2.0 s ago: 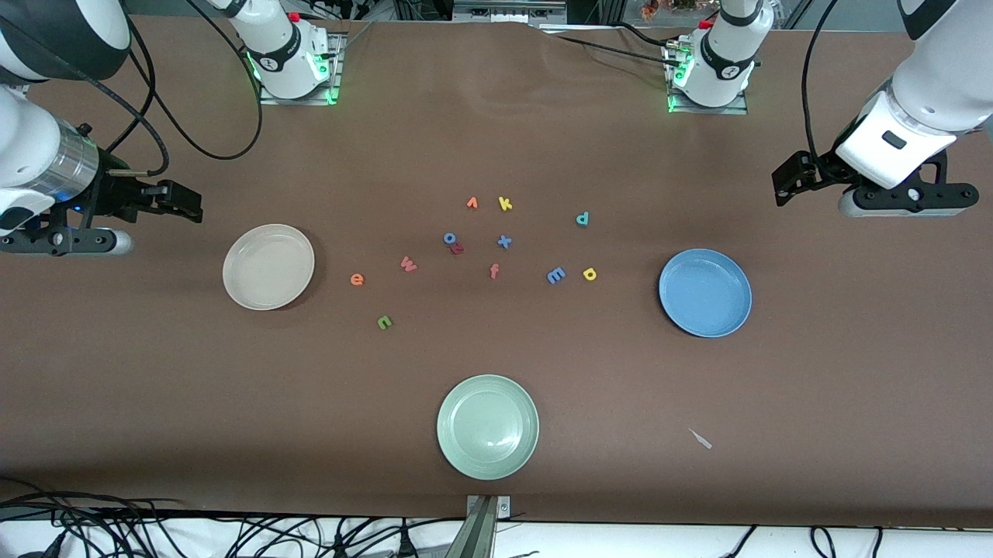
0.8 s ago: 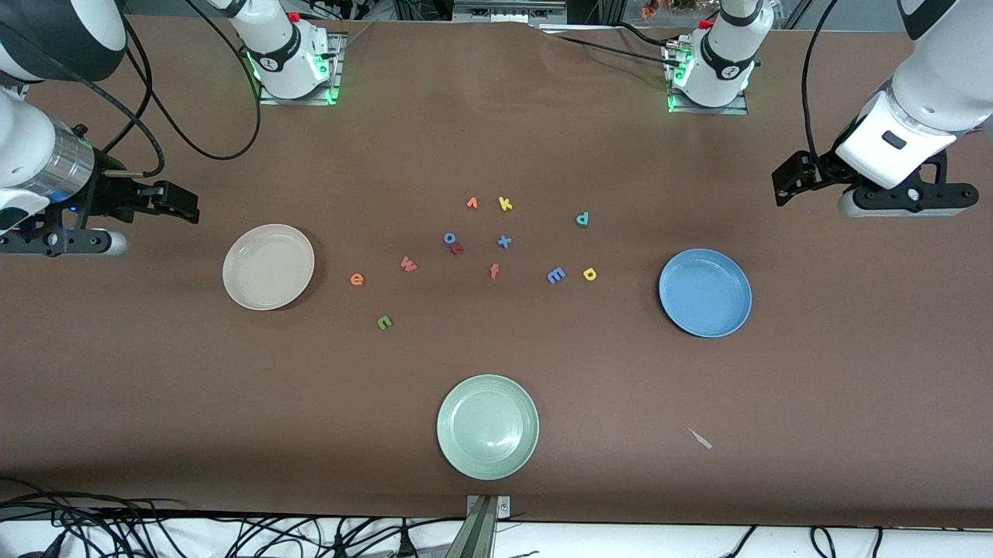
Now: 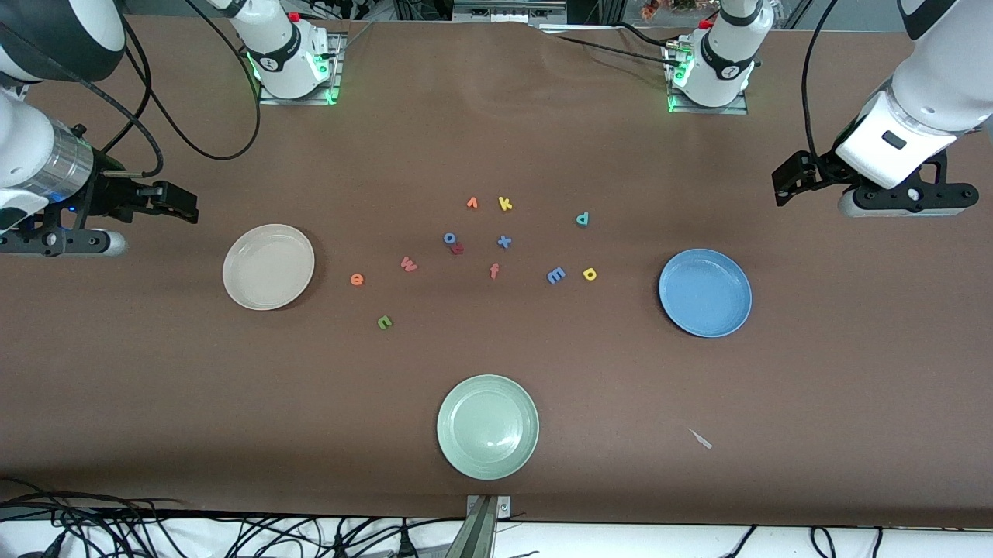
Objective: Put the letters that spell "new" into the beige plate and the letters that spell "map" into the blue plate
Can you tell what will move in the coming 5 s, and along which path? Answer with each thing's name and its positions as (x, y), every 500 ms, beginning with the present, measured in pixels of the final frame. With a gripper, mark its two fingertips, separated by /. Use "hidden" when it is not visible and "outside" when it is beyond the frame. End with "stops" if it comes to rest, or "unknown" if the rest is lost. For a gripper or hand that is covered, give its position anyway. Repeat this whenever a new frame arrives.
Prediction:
robot's left gripper: (780, 199)/(842, 199) (780, 199)/(842, 198) (780, 198)/(842, 197) (780, 198)/(842, 197) (779, 198)/(841, 197) (779, 198)/(841, 197) (779, 198)/(841, 197) (779, 198)/(841, 197) (758, 196)/(816, 197) (646, 207)/(699, 219) (573, 229)/(619, 242)

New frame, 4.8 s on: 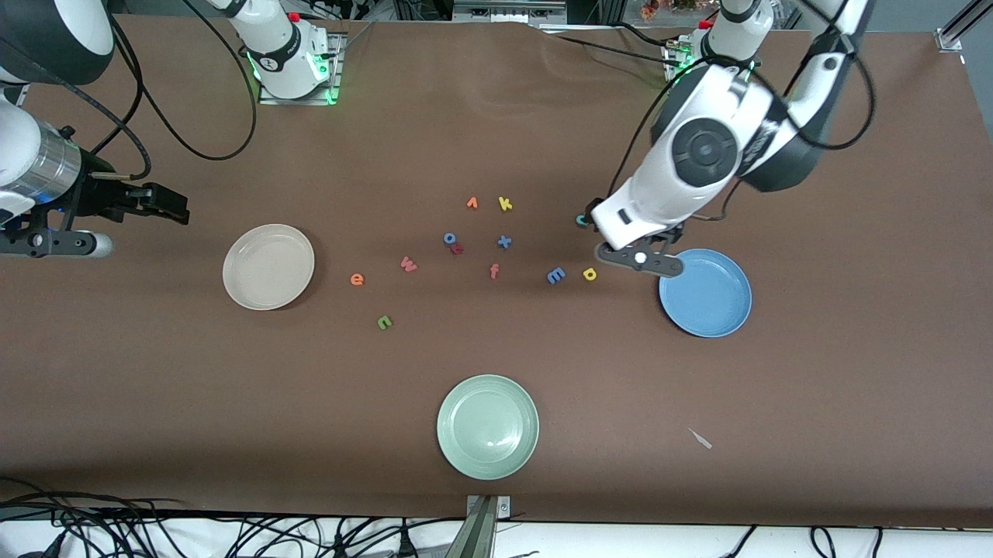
blue letter m: (555, 276) (555, 276) hidden (555, 276) (555, 276) (555, 276) hidden hidden (680, 288) stops
robot's left gripper: (599, 226)/(648, 237) (539, 234)/(581, 251) (537, 244)/(570, 267) (539, 247)/(568, 273) (550, 263)/(563, 277) (557, 273)/(564, 280) (630, 285)/(638, 294) (691, 281)/(700, 290) (666, 263)/(689, 289) (598, 244)/(637, 263) (575, 267)/(614, 275)
robot's right gripper: (126, 217)/(185, 219) (175, 233)/(233, 230) (236, 265)/(288, 259) (285, 281)/(332, 281) (315, 284)/(358, 285) (331, 281)/(371, 283) (333, 279)/(372, 282) (336, 280)/(374, 282) (337, 276)/(372, 279) (342, 276)/(368, 278) (348, 277)/(361, 278)

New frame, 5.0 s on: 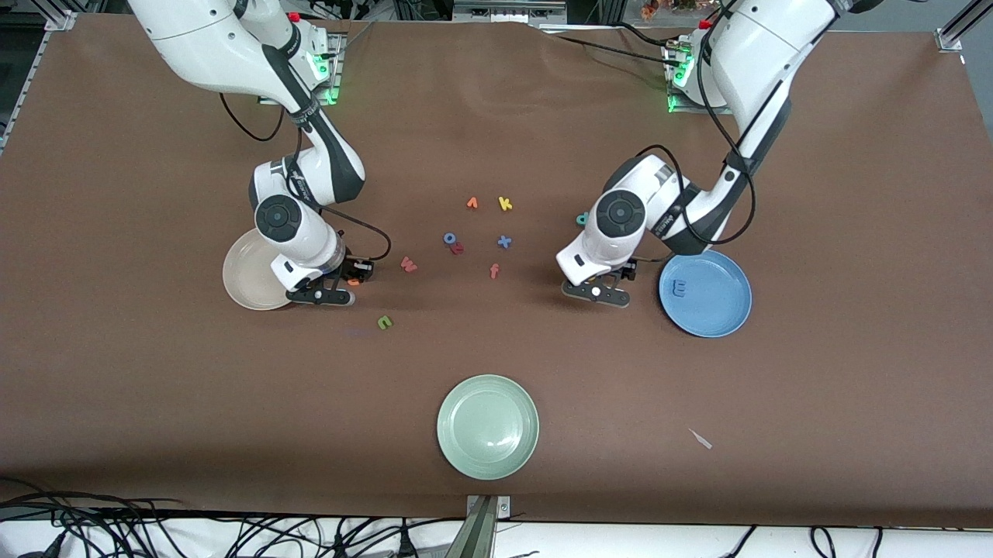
orange letter e: (354, 279) (351, 281) hidden hidden hidden (290, 284) stops
robot's left gripper: (575, 267)/(614, 275) (577, 269)/(611, 277) (584, 271)/(597, 274) (608, 276)/(621, 280) (685, 270)/(698, 276) (685, 252)/(710, 269) (616, 220)/(655, 238) (579, 215)/(617, 226) (567, 213)/(602, 221) (568, 216)/(599, 222) (575, 218)/(589, 220)
robot's right gripper: (348, 277)/(361, 278) (344, 277)/(356, 278) (298, 277)/(310, 278) (268, 271)/(288, 271) (270, 271)/(312, 274) (331, 262)/(371, 273) (365, 255)/(402, 270) (386, 257)/(420, 275) (392, 257)/(425, 274) (395, 258)/(421, 272) (400, 263)/(414, 271)

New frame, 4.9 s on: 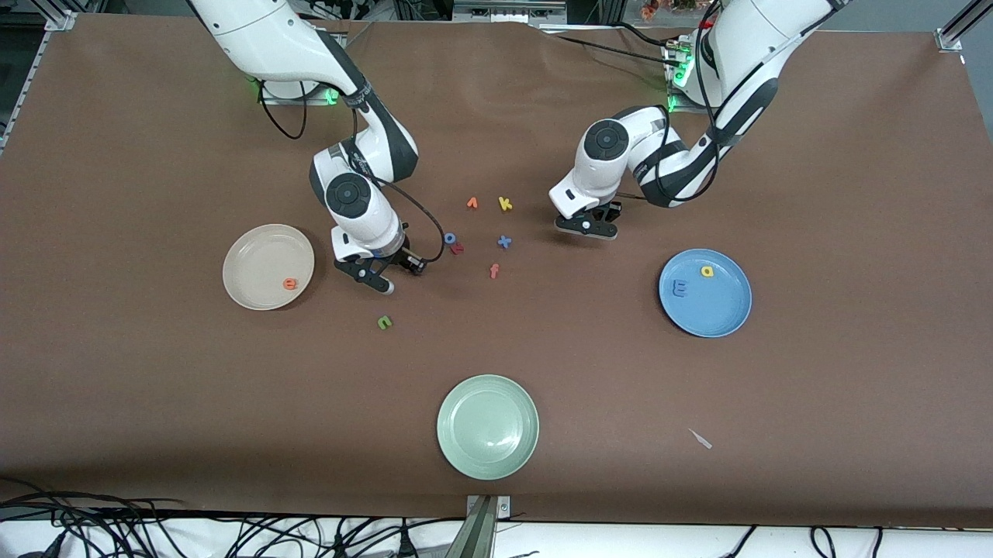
robot's left gripper: (572, 217)/(595, 221) (578, 221)/(589, 223) (616, 244)/(628, 247) (657, 266)/(669, 272) (693, 280)/(704, 286) (705, 283)/(717, 290) (712, 297)/(726, 305) (701, 291)/(739, 315) (716, 269)/(763, 295) (778, 240)/(840, 258) (788, 226)/(848, 234)
robot's right gripper: (398, 262)/(417, 271) (401, 263)/(413, 270) (363, 262)/(377, 269) (287, 265)/(304, 268) (258, 260)/(281, 264) (276, 268)/(320, 270) (331, 284)/(373, 276) (354, 309)/(393, 292) (360, 322)/(396, 302) (365, 329)/(398, 310) (372, 327)/(394, 315)

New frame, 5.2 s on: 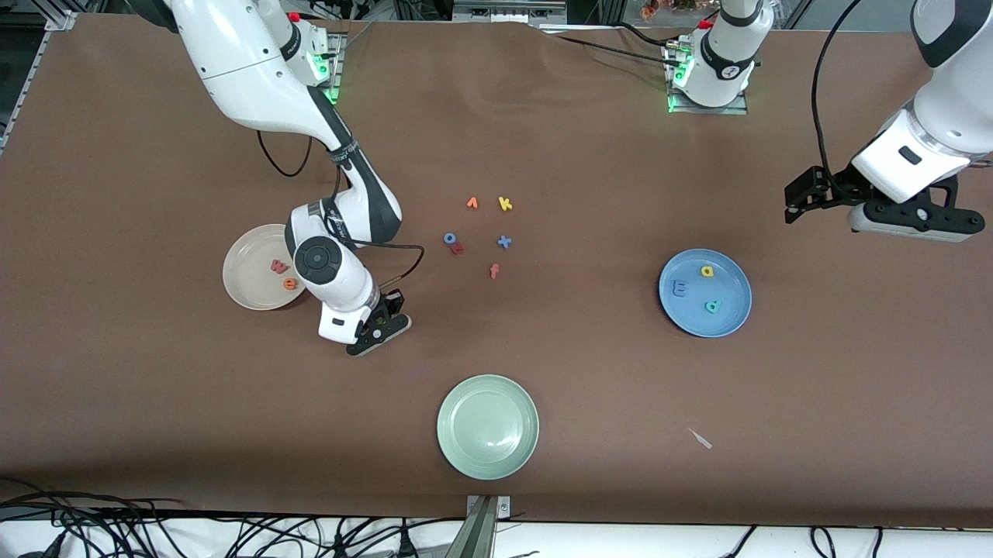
green letter n: hidden (380, 316) hidden hidden (275, 281) stops
robot's right gripper: (378, 326)/(389, 320) (379, 324)/(389, 318) (314, 298)/(325, 294) (268, 280)/(279, 278) (251, 276)/(286, 271) (236, 281)/(278, 272) (222, 276)/(267, 267) (171, 244)/(224, 232) (110, 206)/(171, 196) (96, 203)/(158, 199) (100, 205)/(161, 201)

